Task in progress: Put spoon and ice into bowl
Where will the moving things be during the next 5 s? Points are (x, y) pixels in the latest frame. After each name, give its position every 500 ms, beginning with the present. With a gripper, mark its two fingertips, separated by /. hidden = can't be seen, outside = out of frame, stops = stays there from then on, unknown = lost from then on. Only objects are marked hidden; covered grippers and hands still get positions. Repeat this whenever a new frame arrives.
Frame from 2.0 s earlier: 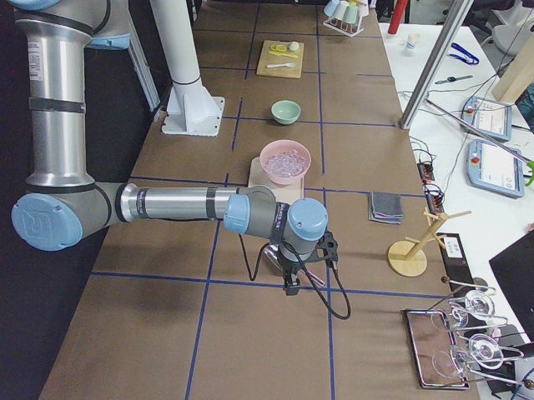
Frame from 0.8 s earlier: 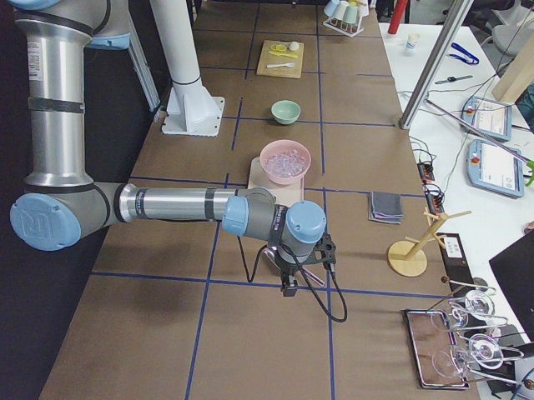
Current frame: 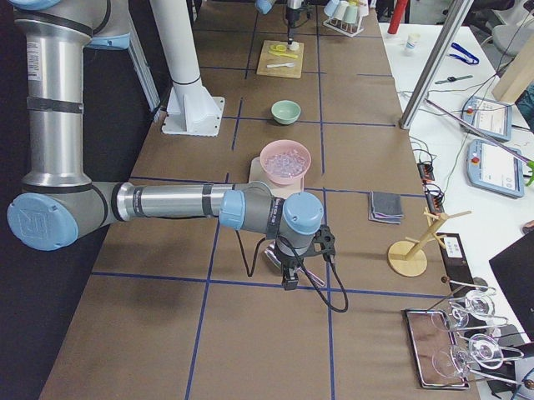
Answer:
white plastic spoon: (282, 65) (282, 65) (282, 65) (282, 65) (282, 65) (281, 77) (279, 91) (278, 104) (278, 112) (280, 112) hidden
robot's left gripper: (288, 40)/(289, 47) (283, 58)/(284, 67) (281, 62)/(283, 70) (282, 66)/(282, 69) (282, 67)/(282, 68) (284, 77)/(284, 78) (278, 94)/(278, 95) (278, 105)/(278, 107) (278, 101)/(279, 108) (284, 84)/(285, 90) (285, 65)/(284, 71)
robot's right gripper: (281, 252)/(286, 282) (280, 243)/(286, 272) (278, 243)/(284, 272) (277, 244)/(283, 272) (275, 245)/(281, 273) (275, 245)/(281, 273) (275, 244)/(281, 273) (275, 244)/(281, 273) (275, 243)/(281, 272) (281, 211)/(286, 238) (297, 160)/(296, 182)

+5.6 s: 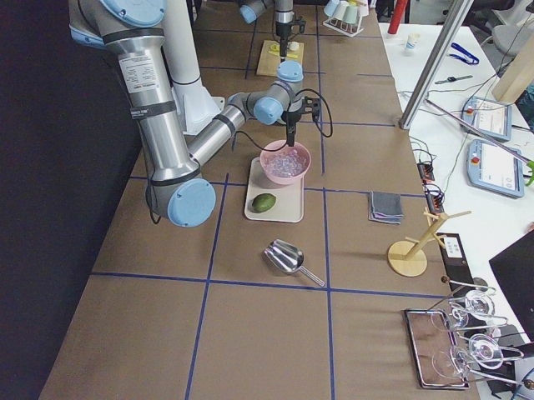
clear ice cube: (285, 164) (285, 164) (285, 164) (285, 163) (286, 162) (287, 160) (284, 137) (280, 106) (283, 108) (285, 111) (287, 112)
robot's right gripper: (292, 129)/(291, 146) (289, 142)/(287, 158) (285, 150)/(284, 165) (285, 155)/(284, 165) (285, 156)/(285, 165) (287, 158)/(286, 162) (287, 127)/(287, 132) (283, 102)/(282, 106) (286, 104)/(285, 108) (290, 100)/(287, 109) (296, 103)/(291, 121)

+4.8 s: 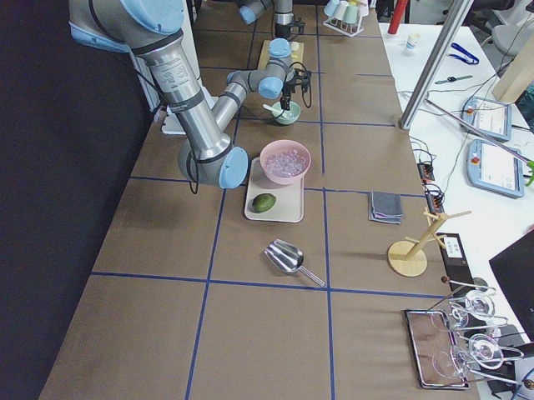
robot's left gripper: (283, 59)/(282, 66) (287, 52)/(284, 60) (296, 31)/(291, 38) (302, 8)/(297, 15) outside/(297, 4) outside outside outside stops
robot's right gripper: (293, 95)/(288, 110) (298, 125)/(295, 144) (292, 188)/(295, 211) (282, 245)/(288, 273) (273, 259)/(280, 288) (272, 259)/(279, 288) (273, 259)/(279, 288) (272, 260)/(278, 290) (274, 262)/(281, 291) (280, 259)/(287, 288) (280, 260)/(287, 289)

